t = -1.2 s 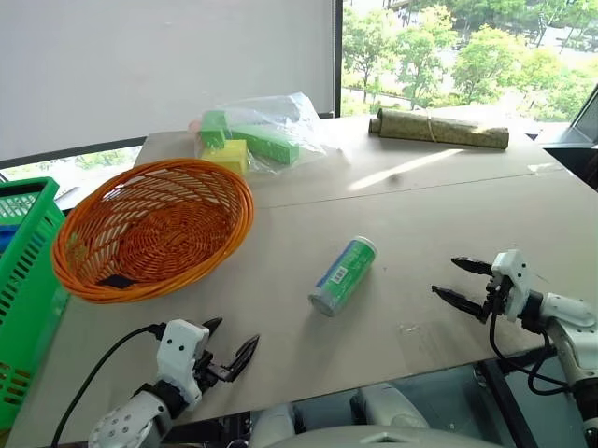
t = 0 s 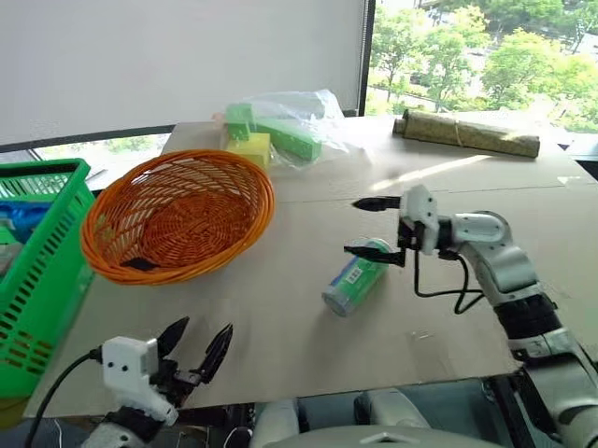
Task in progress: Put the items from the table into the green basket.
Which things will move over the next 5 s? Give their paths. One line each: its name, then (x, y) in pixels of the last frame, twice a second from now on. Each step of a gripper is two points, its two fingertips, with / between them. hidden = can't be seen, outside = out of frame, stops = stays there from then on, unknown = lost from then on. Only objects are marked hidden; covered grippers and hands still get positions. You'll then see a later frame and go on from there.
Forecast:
orange wicker basket: (178, 217) (214, 200) (221, 189) (332, 124) (418, 153) (427, 164) (423, 164) (434, 165) (446, 166) (432, 164) (427, 164)
purple soft packet: hidden hidden (224, 230) (224, 230) (205, 238) (195, 241) (190, 239) hidden (11, 259) hidden hidden
green cylindrical can: (357, 277) (378, 280) (378, 280) (379, 280) (365, 279) (358, 278) (356, 277) (364, 278) (372, 279) (361, 277) (354, 274)
left gripper: (189, 316)/(232, 324) (171, 326)/(219, 334) (142, 307)/(199, 320) (186, 261)/(238, 280) (184, 250)/(233, 261) (174, 241)/(221, 251) (165, 229)/(209, 240) outside outside outside (234, 274)/(251, 314)
right gripper: (351, 203)/(344, 248) (276, 212)/(283, 252) (268, 221)/(273, 234) (361, 163)/(364, 176) (399, 156)/(388, 189) (392, 181)/(380, 221) (382, 192)/(371, 232) (369, 163)/(362, 207) (365, 147)/(358, 193) (359, 201)/(367, 242) (358, 238)/(373, 270)

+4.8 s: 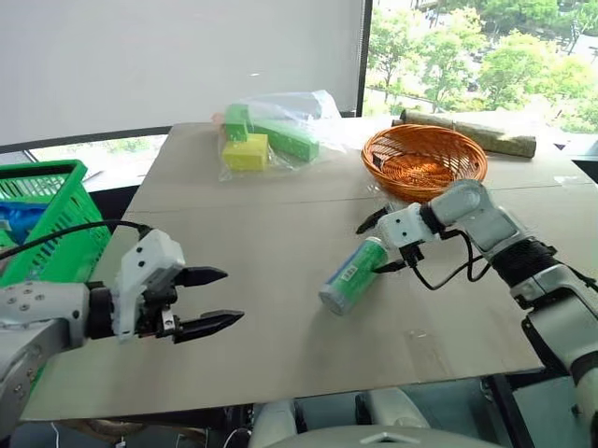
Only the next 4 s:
orange wicker basket: (424, 163) (432, 165) (446, 167) (443, 167) (433, 165) (450, 168) (443, 167) (445, 167) (452, 169)
green cylindrical can: (354, 276) (353, 271) (271, 200) (250, 193) (129, 189) hidden hidden (9, 256) (15, 261)
left gripper: (228, 274)/(245, 314) (243, 273)/(260, 315) (237, 189)/(270, 217) (256, 169)/(295, 182) (116, 168)/(152, 175) outside outside outside (216, 210)/(256, 225)
right gripper: (356, 232)/(372, 271) (361, 245)/(374, 269) (293, 202)/(291, 231) (276, 205)/(270, 232) (288, 163)/(286, 209) (316, 136)/(306, 189) (313, 140)/(306, 193) (341, 161)/(331, 203) (381, 197)/(367, 227)

